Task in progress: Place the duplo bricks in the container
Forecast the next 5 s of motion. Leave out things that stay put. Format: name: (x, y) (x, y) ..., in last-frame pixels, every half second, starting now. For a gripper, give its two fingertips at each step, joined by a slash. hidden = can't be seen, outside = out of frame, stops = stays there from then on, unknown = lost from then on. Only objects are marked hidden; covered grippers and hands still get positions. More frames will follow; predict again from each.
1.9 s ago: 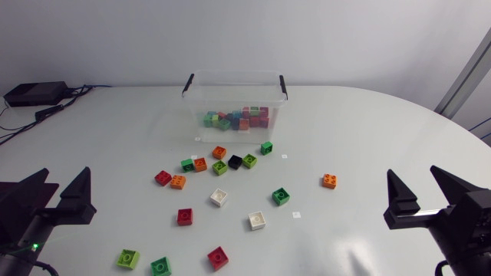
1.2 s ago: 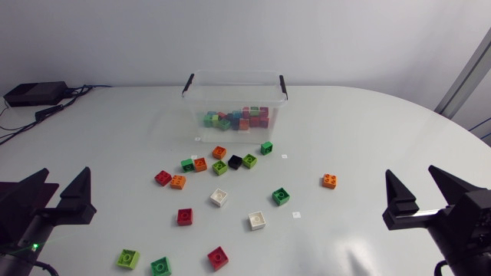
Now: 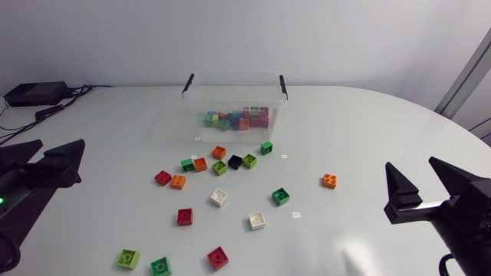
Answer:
lime green duplo brick: (128, 259) (128, 259) (128, 259) (131, 251) (135, 244) (138, 236) (156, 157) (174, 113) (187, 119) (200, 125) (213, 131)
orange duplo brick: (329, 181) (329, 181) (329, 181) (329, 181) (329, 181) (329, 181) (329, 181) (329, 181) (318, 153) (307, 126) (296, 98)
robot's left gripper: (46, 146)/(91, 146) (95, 154)/(126, 174) (118, 204)/(120, 243) (128, 238)/outside (137, 263)/outside (148, 236)/(145, 250) (165, 158)/(167, 170) (182, 112)/(187, 122) (202, 88)/(209, 96) (211, 76)/(219, 81) (195, 78)/(216, 90)
robot's right gripper: (380, 167)/(425, 162) (361, 162)/(402, 156) (346, 180)/(381, 172) (334, 192)/(363, 176) (334, 184)/(363, 175) (331, 182)/(359, 182) (321, 185)/(343, 186) (319, 184)/(337, 185) (324, 181)/(335, 182) (308, 145)/(319, 145) (288, 101)/(299, 101)

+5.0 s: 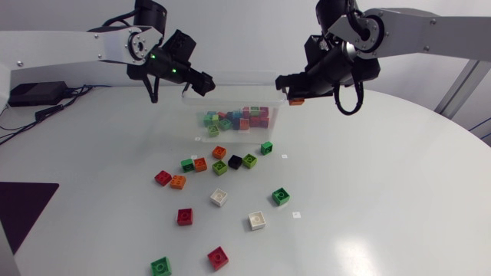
orange duplo brick: (296, 98) (274, 74) (259, 76) (255, 119) (254, 136) stops
red duplo brick: (163, 178) (163, 178) (163, 178) (163, 178) (163, 178) (163, 176) (164, 155) (175, 123) (192, 91) (199, 101) (203, 122)
robot's left gripper: (195, 78)/(216, 90) (162, 109)/(182, 126) (146, 150)/(163, 170) (148, 163)/(164, 183) (155, 171)/(169, 189) (163, 178)/(168, 185) (158, 156)/(164, 164) (171, 128)/(177, 135) (186, 91)/(194, 98) (204, 84)/(212, 89) (183, 74)/(206, 84)
robot's right gripper: (288, 101)/(299, 101) (266, 76)/(277, 75) (253, 78)/(263, 77) (250, 78)/(275, 75) (262, 96)/(293, 89) (264, 163)/(292, 148) (270, 200)/(293, 183) (272, 203)/(288, 191) (277, 200)/(285, 194) (275, 166)/(284, 161) (262, 114)/(272, 110)

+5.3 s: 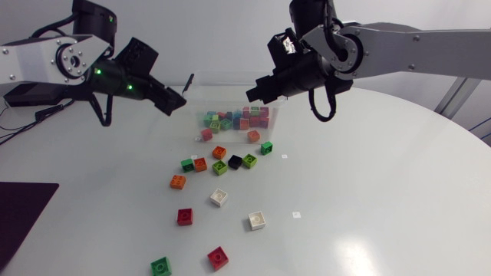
green duplo brick: hidden hidden (250, 123) (243, 127) (236, 131) stops
orange duplo brick: (178, 182) (178, 182) (178, 182) (178, 182) (178, 182) (174, 184) (179, 158) (190, 114) (198, 92) (204, 85) (207, 97)
green duplo brick: (266, 148) (266, 148) (266, 148) (266, 148) (266, 148) (266, 148) (266, 148) (266, 148) (268, 144) (272, 137) (272, 112)
robot's left gripper: (165, 91)/(187, 107) (163, 144)/(177, 167) (167, 164)/(173, 191) (177, 175)/(176, 203) (181, 177)/(176, 200) (178, 186)/(175, 195) (174, 165)/(172, 175) (186, 115)/(189, 124) (200, 90)/(205, 98) (205, 83)/(210, 89) (196, 78)/(212, 88)
robot's right gripper: (257, 97)/(267, 94) (251, 88)/(260, 85) (241, 88)/(256, 83) (242, 88)/(270, 79) (255, 142)/(283, 128) (255, 165)/(282, 151) (261, 161)/(285, 152) (258, 157)/(278, 148) (260, 156)/(273, 151) (265, 154)/(273, 151) (270, 124)/(280, 121)

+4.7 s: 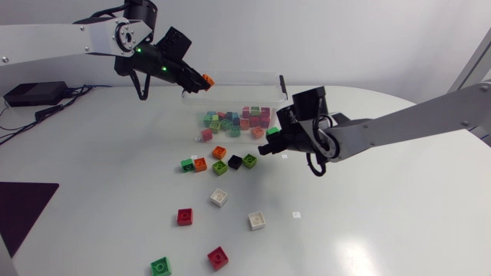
red duplo brick: (206, 134) (216, 133) (224, 132) stops
orange duplo brick: (206, 82) (207, 107) (207, 127) stops
green duplo brick: (273, 134) (271, 97) (269, 67) hidden (247, 133) stops
green duplo brick: (187, 165) (187, 165) (187, 165) (187, 165) (187, 165) (187, 165) (188, 166) (185, 169) (184, 158) (189, 130) (194, 111)
robot's left gripper: (204, 84)/(210, 89) (190, 78)/(209, 89) (162, 110)/(183, 121) (149, 133)/(170, 145) (164, 147)/(180, 163) (182, 159)/(192, 179) (188, 165)/(192, 179) (189, 174)/(191, 179) (184, 160)/(185, 166) (191, 130)/(193, 136) (196, 108)/(198, 113)
robot's right gripper: (269, 142)/(277, 139) (270, 114)/(279, 111) (258, 80)/(268, 78) (247, 81)/(257, 79) (239, 86)/(255, 82) (241, 84)/(264, 80) (251, 112)/(277, 104) (251, 156)/(272, 144) (249, 174)/(266, 161) (249, 167)/(264, 153) (248, 170)/(259, 159)

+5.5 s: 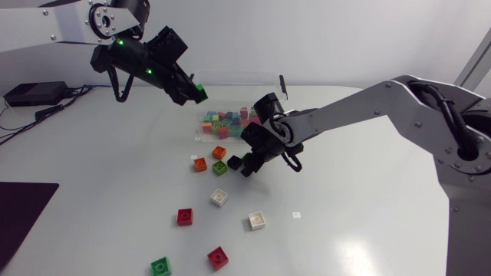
green duplo brick: (199, 94) (206, 85) (209, 101) (208, 132) stops
lime green duplo brick: (249, 160) (256, 144) (259, 118) (253, 87) (248, 80) (247, 98) (253, 121) hidden hidden hidden hidden
orange duplo brick: (200, 164) (200, 164) (200, 164) (200, 164) (200, 164) (200, 164) (200, 164) (200, 164) (200, 165) (193, 157) (183, 138)
robot's left gripper: (200, 96)/(204, 101) (209, 86)/(214, 89) (203, 79)/(217, 88) (174, 79)/(195, 93) (176, 113)/(191, 134) (181, 136)/(190, 159) (194, 155)/(200, 178) (198, 158)/(203, 177) (204, 164)/(206, 172) (197, 158)/(199, 166) (187, 138)/(189, 147)
robot's right gripper: (247, 168)/(252, 162) (256, 161)/(263, 154) (256, 132)/(264, 126) (249, 92)/(258, 88) (243, 84)/(252, 81) (240, 90)/(249, 87) (241, 84)/(264, 78) (244, 112)/(269, 102) (233, 154)/(255, 141) (232, 171)/(250, 157) (230, 170)/(246, 157)

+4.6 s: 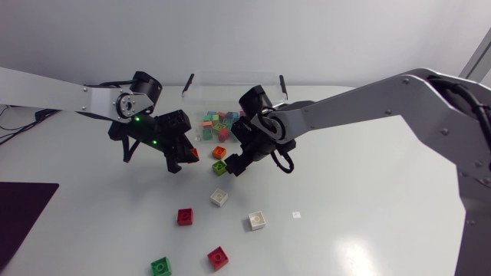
orange duplo brick: (192, 155) (184, 134) (186, 114) (193, 85) (206, 90) (226, 117) stops
black duplo brick: hidden hidden (236, 163) (242, 159) (250, 132) (253, 98) (249, 81) (255, 133) hidden (255, 133) (255, 133)
red duplo brick: (185, 217) (185, 217) (185, 217) (185, 217) (185, 217) (185, 217) (185, 217) (185, 217) (185, 217) (184, 214) (182, 203)
robot's left gripper: (195, 155)/(197, 163) (186, 137)/(189, 146) (188, 113)/(192, 122) (193, 86)/(199, 92) (199, 78)/(210, 88) (181, 86)/(198, 105) (176, 150)/(182, 179) (181, 190)/(180, 223) (190, 201)/(186, 234) (190, 214)/(188, 229) (186, 201)/(186, 213)
robot's right gripper: (231, 171)/(249, 158) (230, 170)/(245, 158) (233, 168)/(242, 160) (240, 169)/(246, 163) (244, 141)/(252, 135) (243, 105)/(252, 100) (243, 87)/(252, 83) (239, 94)/(259, 87) (239, 111)/(265, 99) (249, 173)/(277, 158) (250, 214)/(278, 200)

